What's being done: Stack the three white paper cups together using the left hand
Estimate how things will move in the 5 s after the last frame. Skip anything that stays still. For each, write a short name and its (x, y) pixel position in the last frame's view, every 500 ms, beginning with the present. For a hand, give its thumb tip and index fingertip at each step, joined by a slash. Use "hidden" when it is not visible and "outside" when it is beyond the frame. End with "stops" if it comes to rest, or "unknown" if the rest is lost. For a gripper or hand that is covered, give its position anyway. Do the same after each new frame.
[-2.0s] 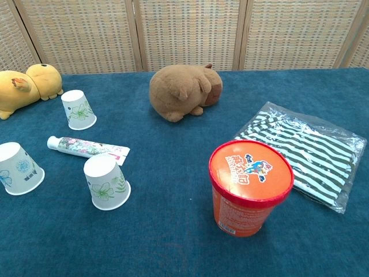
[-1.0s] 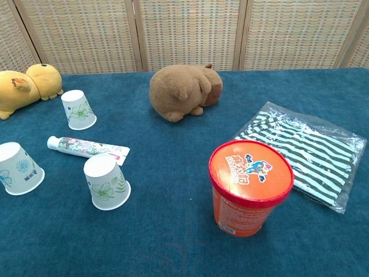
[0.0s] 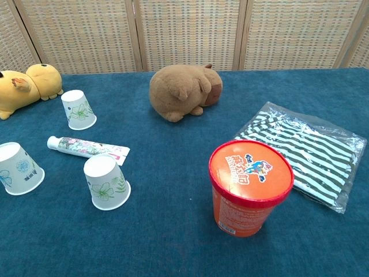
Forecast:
white paper cup with green flowers: (107, 182) (107, 182) (107, 182) (107, 182) (107, 182) (106, 183) (103, 176) (81, 142) (23, 117) (0, 133) (0, 144)
five-fingered robot hand: outside (28, 161)/(76, 109) (98, 182)/(142, 136) (85, 180)/(126, 139) (86, 185)/(121, 149) (89, 185)/(115, 157) (85, 177)/(108, 151) (60, 140)/(84, 114) (1, 113)/(23, 87) (0, 128)/(0, 103) (0, 140)/(0, 114)

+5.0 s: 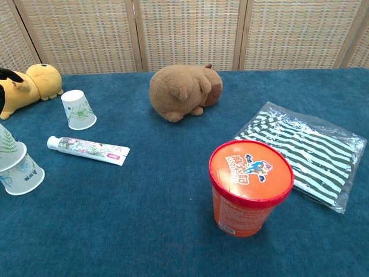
white paper cup with green flowers: (0, 144) (13, 164) (17, 168) stops
white paper cup with green flowers: (78, 110) (78, 110) (78, 110) (78, 110) (78, 110) (78, 110) (78, 111) (76, 115) (70, 119) (69, 109) (68, 94)
five-fingered robot hand: (0, 140)/(0, 114) (0, 156)/(27, 113) (0, 105)/(23, 58) (13, 97)/(47, 52) (34, 100)/(65, 60) (47, 106)/(73, 74) (59, 114)/(80, 87) (69, 121)/(82, 103) (70, 123)/(78, 110) (69, 113)/(77, 99) (67, 98)/(76, 83)

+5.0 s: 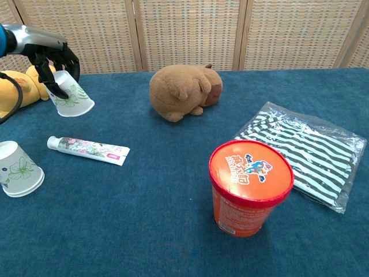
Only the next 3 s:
white paper cup with green flowers: (68, 94) (36, 98) (0, 126) (0, 131) (0, 143) (6, 156) (12, 164)
five-fingered robot hand: (67, 98)/(76, 83) (29, 102)/(46, 85) (0, 128)/(0, 110) (0, 133)/(0, 114) (0, 147)/(2, 128) (0, 147)/(19, 111) (0, 102)/(19, 54)

